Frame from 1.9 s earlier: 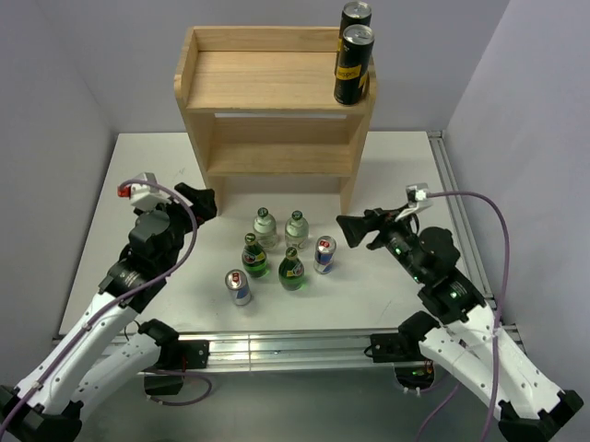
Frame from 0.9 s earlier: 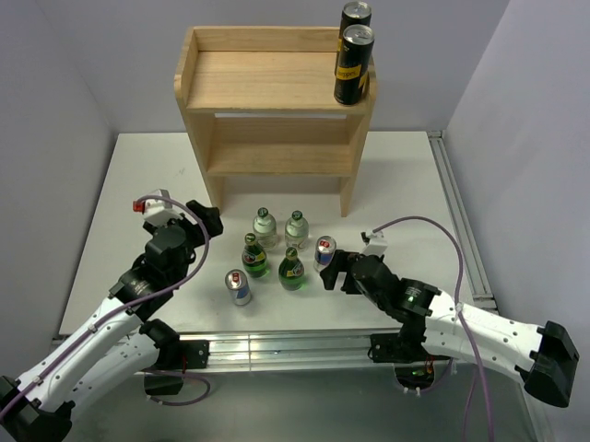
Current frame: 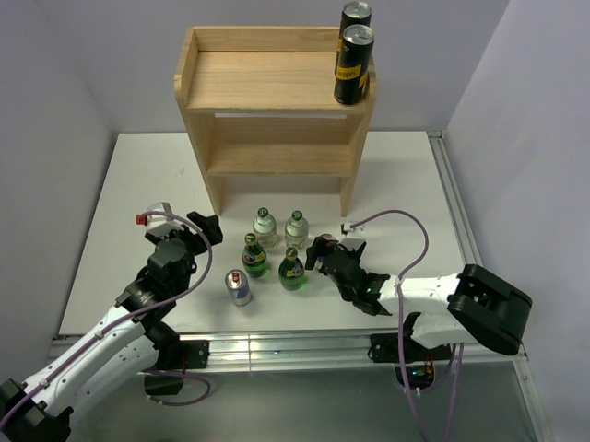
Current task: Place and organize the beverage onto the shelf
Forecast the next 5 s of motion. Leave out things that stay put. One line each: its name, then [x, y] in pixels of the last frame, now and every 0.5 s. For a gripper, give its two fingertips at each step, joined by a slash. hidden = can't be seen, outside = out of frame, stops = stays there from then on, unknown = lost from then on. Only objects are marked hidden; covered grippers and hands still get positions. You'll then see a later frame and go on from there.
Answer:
blue and silver Red Bull can: [324, 253] [330, 248] [332, 229] [336, 174] [335, 144] [335, 138] stops
robot's left gripper: [187, 227]/[215, 216] [187, 228]/[215, 217] [187, 228]/[215, 217] [187, 228]/[215, 217] [186, 228]/[214, 217] [186, 228]/[214, 217] [186, 227]/[214, 216] [185, 227]/[214, 216] [185, 227]/[213, 216] [198, 233]/[226, 225] [219, 246]/[246, 242]
robot's right gripper: [308, 248]/[337, 250] [315, 246]/[333, 248] [316, 236]/[335, 238] [318, 173]/[341, 175] [325, 148]/[346, 149] [326, 140]/[346, 142] [324, 134]/[354, 139] [323, 141]/[357, 145] [321, 165]/[356, 168] [336, 220]/[370, 222] [348, 232]/[381, 236]

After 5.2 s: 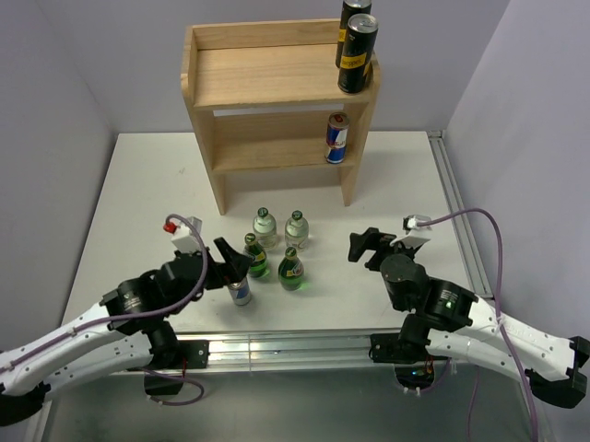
blue and silver Red Bull can: [238, 287] [240, 289] [237, 288] [237, 287] hidden hidden hidden hidden hidden hidden [308, 141]
robot's left gripper: [223, 265]/[251, 259] [219, 296]/[252, 290] [222, 290]/[252, 283] [224, 290]/[252, 285] [235, 287]/[253, 284] [256, 242]/[277, 239] [272, 166]/[292, 166] [290, 144]/[309, 146] [308, 138]/[327, 140] [303, 149]/[322, 150] [303, 148]/[321, 149]

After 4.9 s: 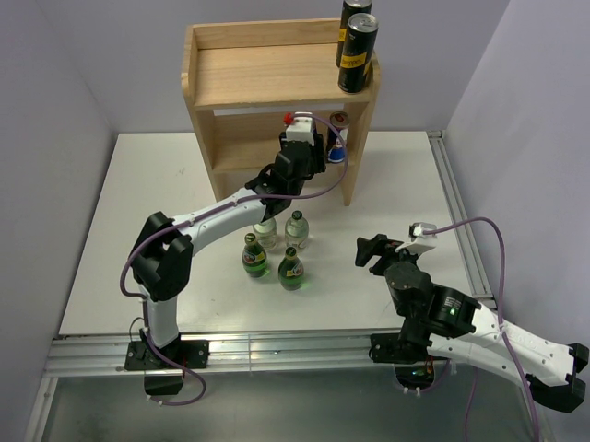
robot's left gripper: [303, 148]/[322, 149] [295, 147]/[323, 148] [292, 149]/[322, 150] [287, 152]/[319, 154] [289, 153]/[321, 157] [297, 156]/[327, 163] [284, 170]/[314, 180] [261, 212]/[291, 221] [237, 254]/[270, 255] [235, 264]/[267, 263] [238, 262]/[268, 259]

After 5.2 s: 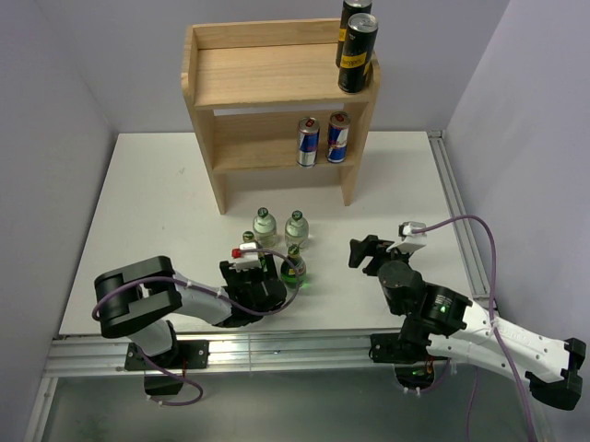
green glass bottle: [254, 257] [250, 256] [246, 256] [244, 257] [248, 264] [258, 265] [262, 268] [264, 268] [264, 269] [262, 270] [254, 272]
robot's left gripper: [238, 263]/[266, 259] [240, 261]/[262, 257] [235, 272]/[259, 268] [231, 267]/[254, 261] [232, 278]/[254, 273] [246, 288]/[268, 285] [248, 282]/[277, 283] [248, 268]/[276, 269] [248, 270]/[275, 271] [248, 276]/[273, 276] [248, 275]/[272, 275]

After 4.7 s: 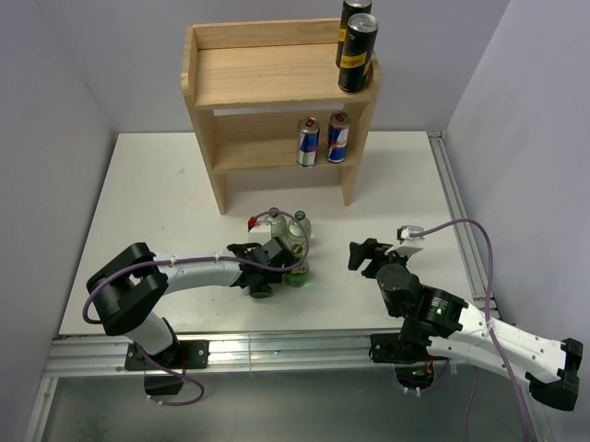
green glass bottle: [263, 269] [248, 274] [238, 236] [225, 146] [210, 54] [210, 29] [205, 36] [196, 44] [233, 44] stops
robot's left gripper: [249, 275]/[272, 275] [243, 282]/[267, 281] [215, 259]/[241, 254] [216, 168]/[247, 166] [186, 29]/[226, 25] [200, 35]/[232, 36] [192, 38]/[224, 37] [190, 51]/[221, 48] [222, 51]/[253, 50] [227, 53]/[258, 52] [225, 55]/[257, 53]

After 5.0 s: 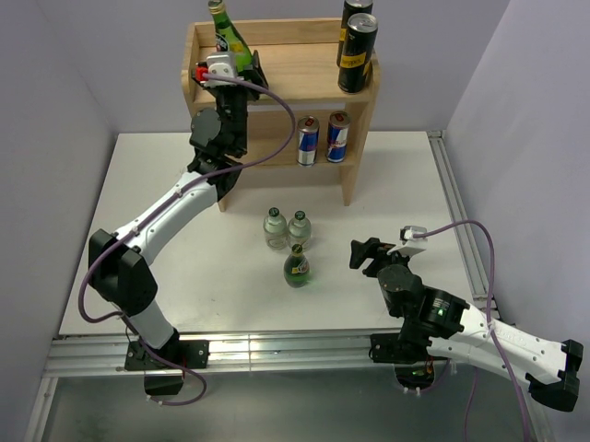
robot's left gripper: [225, 56]/[256, 54] [229, 51]/[261, 50] [230, 52]/[261, 51] [235, 62]/[268, 63] [232, 62]/[272, 64] [227, 68]/[267, 71] [221, 85]/[262, 86] [217, 104]/[258, 104] [220, 173]/[259, 173] [257, 256]/[291, 266] [274, 277]/[306, 288]

